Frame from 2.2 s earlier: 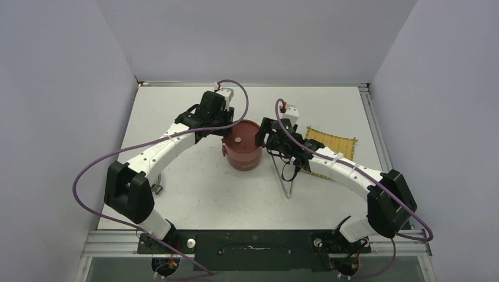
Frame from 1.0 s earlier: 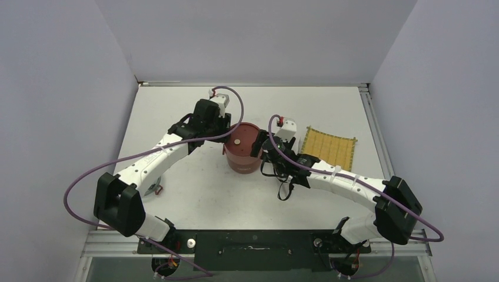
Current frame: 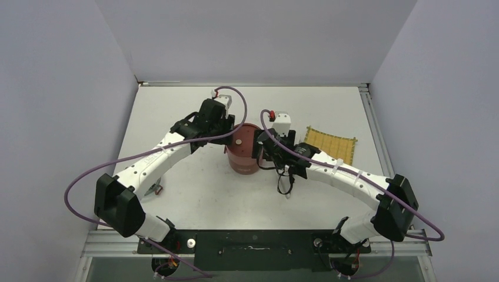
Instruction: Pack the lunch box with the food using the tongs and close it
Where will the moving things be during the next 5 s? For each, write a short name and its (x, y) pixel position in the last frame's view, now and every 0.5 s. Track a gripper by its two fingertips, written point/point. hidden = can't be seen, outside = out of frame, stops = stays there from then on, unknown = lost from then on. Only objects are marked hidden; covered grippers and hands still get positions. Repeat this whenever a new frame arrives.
robot's left gripper: (221, 136)/(232, 138) (219, 141)/(232, 142) (223, 148)/(233, 147) (229, 151)/(234, 149) (229, 149)/(233, 148) (223, 147)/(233, 146) (223, 152)/(236, 152) (226, 153)/(239, 152) (230, 154)/(239, 152) (231, 151)/(239, 149) (233, 147)/(240, 146)
robot's right gripper: (256, 148)/(277, 149) (260, 141)/(281, 137) (257, 133)/(273, 130) (257, 133)/(268, 130) (258, 134)/(266, 132) (262, 135)/(273, 135) (260, 143)/(277, 140) (258, 150)/(276, 147) (257, 151)/(272, 150) (257, 150)/(268, 150) (258, 148)/(267, 149)

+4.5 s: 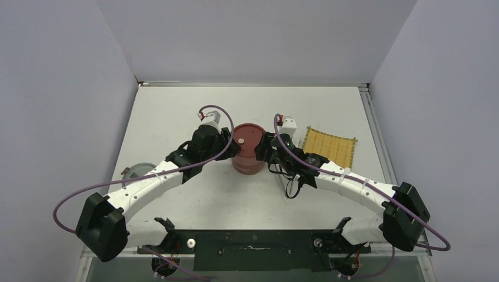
robot's left gripper: (231, 150)/(239, 149) (233, 147)/(240, 146) (235, 144)/(241, 143) (230, 142)/(238, 141) (222, 138)/(232, 138) (227, 143)/(236, 144) (230, 142)/(236, 143) (228, 142)/(235, 143) (229, 143)/(236, 144) (228, 142)/(236, 143) (215, 136)/(228, 136)
robot's right gripper: (257, 150)/(268, 151) (258, 148)/(267, 149) (259, 146)/(268, 147) (263, 146)/(279, 146) (272, 134)/(284, 133) (265, 136)/(272, 135) (267, 134)/(268, 134) (267, 136)/(268, 136) (268, 136)/(270, 135) (268, 132)/(272, 131) (249, 139)/(255, 136)

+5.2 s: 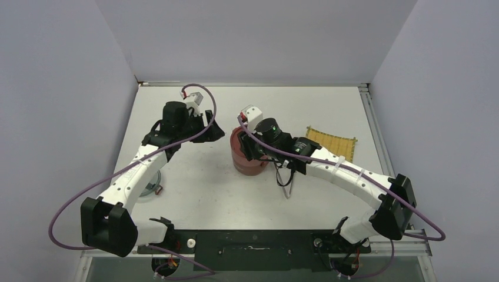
dark red inner lid: (249, 141) (252, 141) (256, 137) (260, 131) (264, 125) (273, 121) (281, 119) stops
robot's left gripper: (211, 133)/(224, 133) (209, 133)/(222, 132) (210, 134)/(223, 133) (213, 137)/(225, 136) (225, 141)/(236, 140) (237, 136)/(240, 136) (229, 135)/(229, 136) (222, 136)/(222, 136) (226, 139)/(226, 139) (233, 141)/(234, 141) (231, 142)/(231, 143)
robot's right gripper: (241, 148)/(247, 144) (238, 155)/(241, 152) (239, 153)/(240, 152) (250, 137)/(250, 137) (252, 135)/(253, 134) (265, 127)/(266, 127) (272, 127)/(273, 126) stops

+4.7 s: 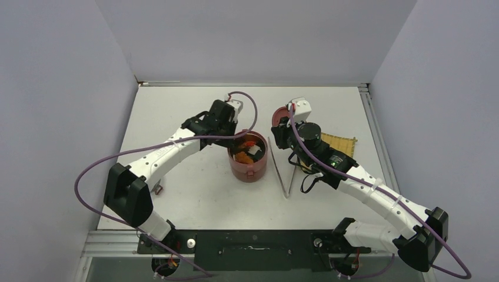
dark red inner lid: (283, 120) (282, 121) (281, 122) (276, 124) (256, 133) (245, 144) (245, 148) stops
robot's left gripper: (231, 141)/(232, 141) (232, 143)/(232, 143) (229, 144)/(229, 144) (231, 145)/(231, 145) (225, 139)/(236, 142) (201, 127)/(217, 129) (208, 141)/(223, 143) (214, 142)/(228, 144) (223, 148)/(232, 149) stops
robot's right gripper: (273, 128)/(274, 127) (272, 129)/(273, 128) (272, 129)/(273, 129) (269, 131)/(269, 131) (248, 144)/(249, 144) (230, 154)/(231, 153) (229, 160)/(230, 159) stops

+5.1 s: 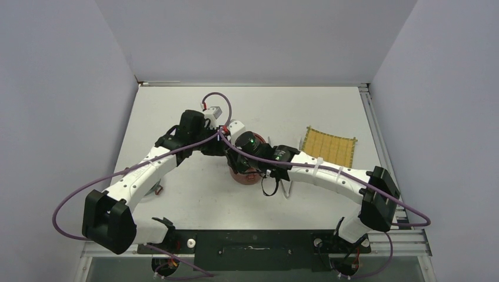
robot's left gripper: (225, 150)/(233, 151) (226, 150)/(232, 151) (226, 150)/(232, 150) (228, 148)/(233, 149) (225, 138)/(233, 139) (229, 137)/(238, 138) (231, 137)/(237, 138) (215, 137)/(232, 138) (164, 157)/(185, 148) (152, 176)/(165, 167) (157, 174)/(159, 173)
robot's right gripper: (228, 163)/(234, 159) (241, 147)/(250, 142) (247, 153)/(256, 149) (247, 155)/(254, 154) (248, 148)/(260, 145) (254, 135)/(267, 131) (253, 138)/(264, 135) (256, 141)/(271, 137) (280, 126)/(303, 124) (293, 131)/(314, 131) (292, 131)/(313, 131)

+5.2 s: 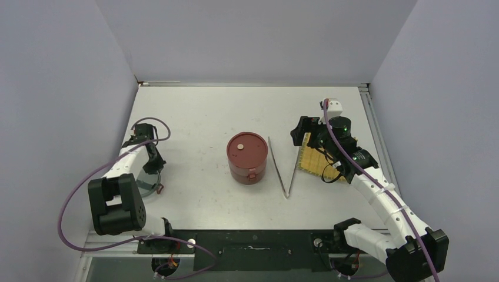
clear lid with handle and red clips: (142, 180) (147, 153) (203, 122) (229, 113) (232, 113) (235, 114) (238, 114) (247, 117) (252, 125) (247, 144) (246, 147)
robot's left gripper: (158, 172)/(158, 172) (162, 142)/(162, 142) (211, 122)/(211, 122) (234, 120)/(234, 120) (235, 123)/(235, 123) (237, 125)/(237, 125) (238, 127)/(238, 127) (219, 118)/(227, 129) (204, 126)/(219, 132) (203, 135)/(221, 139) (211, 141)/(226, 144)
robot's right gripper: (292, 131)/(313, 131) (291, 131)/(312, 131) (270, 123)/(279, 126) (254, 121)/(254, 121) (249, 122)/(246, 121) (246, 124)/(242, 123) (244, 124)/(242, 123) (249, 119)/(250, 119) (254, 128)/(258, 129) (244, 144)/(249, 144) (243, 148)/(248, 147)

